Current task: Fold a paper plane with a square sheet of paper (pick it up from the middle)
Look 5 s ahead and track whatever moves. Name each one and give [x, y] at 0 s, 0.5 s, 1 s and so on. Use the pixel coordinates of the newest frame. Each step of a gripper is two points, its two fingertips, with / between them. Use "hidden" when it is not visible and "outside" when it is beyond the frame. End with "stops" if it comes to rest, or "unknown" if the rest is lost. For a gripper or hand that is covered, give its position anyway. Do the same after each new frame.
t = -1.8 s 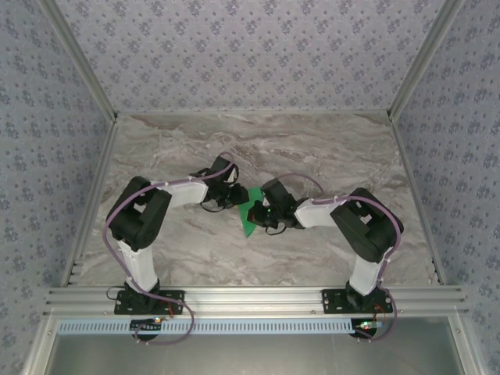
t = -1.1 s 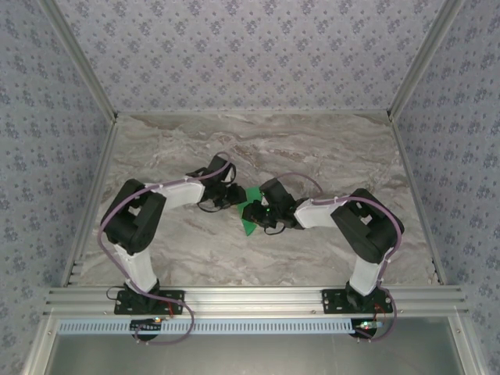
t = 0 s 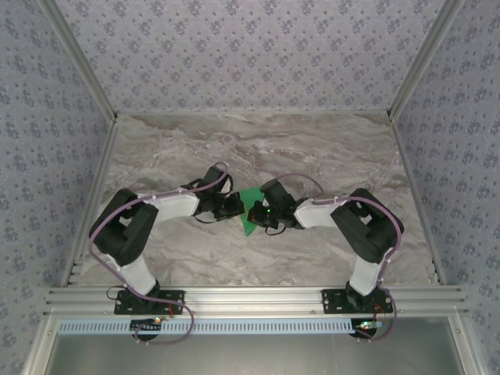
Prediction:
robot's left gripper: [243, 212]/[243, 212] [243, 216]/[244, 216] [244, 216]/[244, 216] [244, 216]/[244, 216] [246, 216]/[247, 215] [249, 213]/[252, 212] [251, 213]/[253, 212] [253, 212]/[254, 212] [247, 214]/[251, 213] stops
robot's right gripper: [249, 219]/[249, 219] [249, 219]/[250, 219] [246, 228]/[246, 228] [249, 235]/[250, 235] [256, 227]/[257, 227] [256, 222]/[258, 223] [257, 222]/[258, 222] [258, 220]/[259, 220] stops

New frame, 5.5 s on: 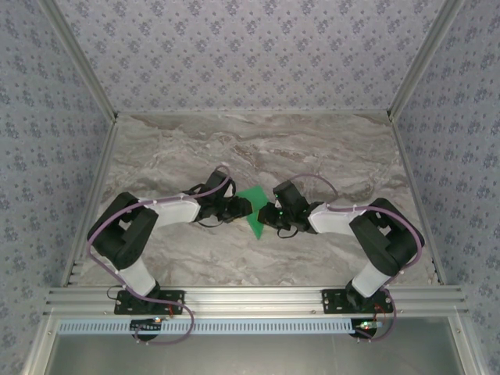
robot's left gripper: [243, 215]/[251, 212] [245, 216]/[252, 213] [251, 214]/[252, 214] [251, 215]/[252, 215] [252, 214]/[252, 214] [252, 215]/[252, 215] [253, 214]/[253, 214] [253, 213]/[253, 213] [254, 212]/[254, 212] [255, 209]/[255, 209] [241, 203]/[252, 202]
robot's right gripper: [259, 218]/[263, 220] [259, 218]/[263, 219] [260, 216]/[264, 217] [257, 224]/[258, 224] [259, 229]/[260, 230] [261, 232]/[262, 232] [260, 235]/[262, 235] [262, 230]/[263, 231] [260, 217]/[262, 217] stops

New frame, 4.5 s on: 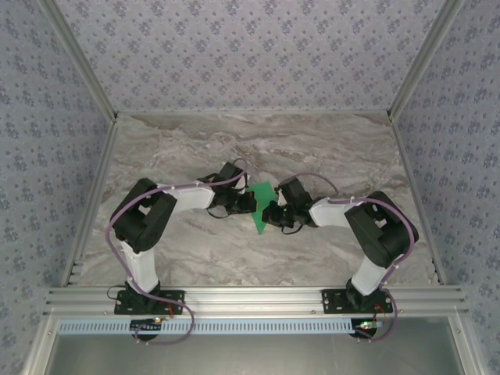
robot's left gripper: [255, 209]/[255, 209] [241, 204]/[251, 202] [252, 223]/[254, 223] [259, 226]/[260, 226] [261, 231]/[261, 231] [258, 232]/[258, 232] [258, 232]/[259, 232] [258, 232]/[259, 231] [257, 229]/[258, 229] [257, 230]/[257, 230] [251, 229]/[251, 228]
robot's right gripper: [262, 220]/[263, 220] [261, 219]/[262, 220] [263, 219]/[265, 219] [263, 216]/[265, 216] [264, 217]/[265, 218] [266, 219]/[267, 219] [261, 220]/[262, 221] [264, 221]/[265, 222] [264, 221]/[264, 221] [270, 216]/[270, 217] [276, 203]/[276, 204]

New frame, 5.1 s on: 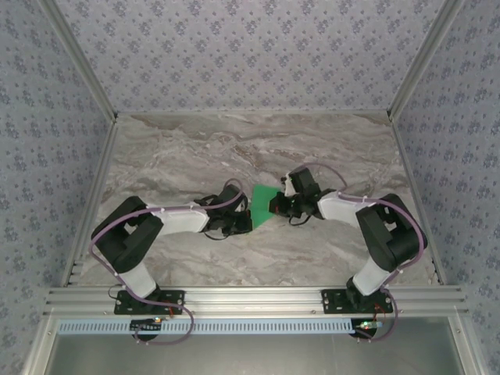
robot's left gripper: [249, 228]/[249, 228] [247, 229]/[247, 229] [247, 229]/[247, 229] [246, 229]/[247, 229] [241, 228]/[243, 228] [243, 217]/[248, 216] [244, 214]/[247, 214] [242, 214]/[245, 213] [242, 214]/[245, 214] [235, 213]/[246, 212] [240, 213]/[254, 220]

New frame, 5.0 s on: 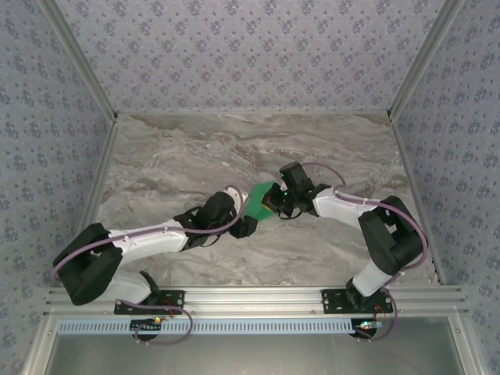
green folded paper: [259, 202] [261, 205] [261, 206] [262, 207] [260, 210] [257, 213] stops
robot's left gripper: [240, 213]/[254, 220] [247, 213]/[258, 222] [250, 214]/[255, 219] [253, 218]/[253, 218] [252, 220]/[253, 220] [249, 224]/[250, 224] [248, 225]/[249, 225] [246, 226]/[251, 225] [237, 219]/[245, 217] [245, 222]/[250, 220] [249, 222]/[253, 221]
robot's right gripper: [262, 204]/[263, 204] [263, 206]/[264, 207] [264, 206]/[266, 208] [262, 202]/[271, 210] [272, 196]/[285, 206] [262, 206]/[272, 212] [255, 210]/[264, 215] [252, 210]/[262, 215] stops

